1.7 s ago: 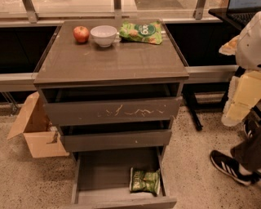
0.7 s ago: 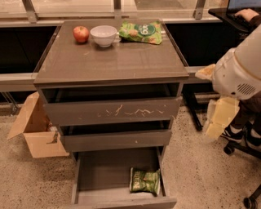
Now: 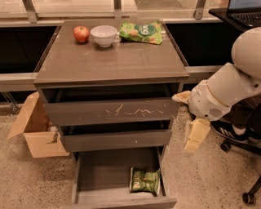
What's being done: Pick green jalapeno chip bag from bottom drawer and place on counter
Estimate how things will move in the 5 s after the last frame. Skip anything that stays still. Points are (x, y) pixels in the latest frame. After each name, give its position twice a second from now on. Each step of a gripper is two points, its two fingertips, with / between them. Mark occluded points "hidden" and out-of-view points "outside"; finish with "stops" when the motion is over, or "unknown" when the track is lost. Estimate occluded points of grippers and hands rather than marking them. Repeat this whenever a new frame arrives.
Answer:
robot gripper: (172, 98)/(188, 151) (167, 107)/(181, 159) (162, 117)/(175, 167) (154, 130)/(165, 177) (149, 140)/(158, 184) (149, 143)/(157, 185) (149, 148)/(156, 188) (149, 153)/(156, 191) (147, 157)/(154, 192) (147, 159)/(153, 192) (146, 161)/(152, 192)

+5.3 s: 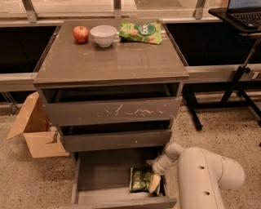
green jalapeno chip bag: (145, 181) (145, 181) (145, 181) (146, 177) (147, 169) (146, 165) (146, 161) (138, 151) (132, 141) (133, 137) (135, 122)
robot gripper: (146, 162)/(151, 191) (145, 169)/(149, 187) (144, 176)/(146, 182) (145, 172)/(147, 176) (147, 165)/(149, 169) (146, 162)/(148, 166) (145, 158)/(148, 162) (138, 146)/(141, 151) (131, 135)/(135, 140) (132, 131)/(137, 136) (135, 116)/(140, 122)

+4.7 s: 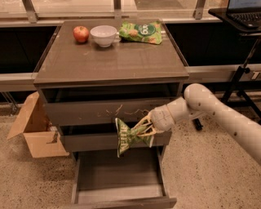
green jalapeno chip bag: (133, 136) (137, 114) (138, 99) (140, 86) (145, 72) (144, 57) (146, 49) (146, 42) (141, 40) (136, 42) (132, 45)
robot gripper: (132, 130)/(137, 135) (136, 109)/(141, 116) (137, 93)/(143, 100) (139, 80)/(145, 87) (144, 67)/(149, 74) (144, 52)/(148, 60) (146, 44)/(150, 52) (147, 37)/(151, 45) (142, 35)/(145, 43) (136, 34)/(139, 44) (130, 33)/(134, 44)

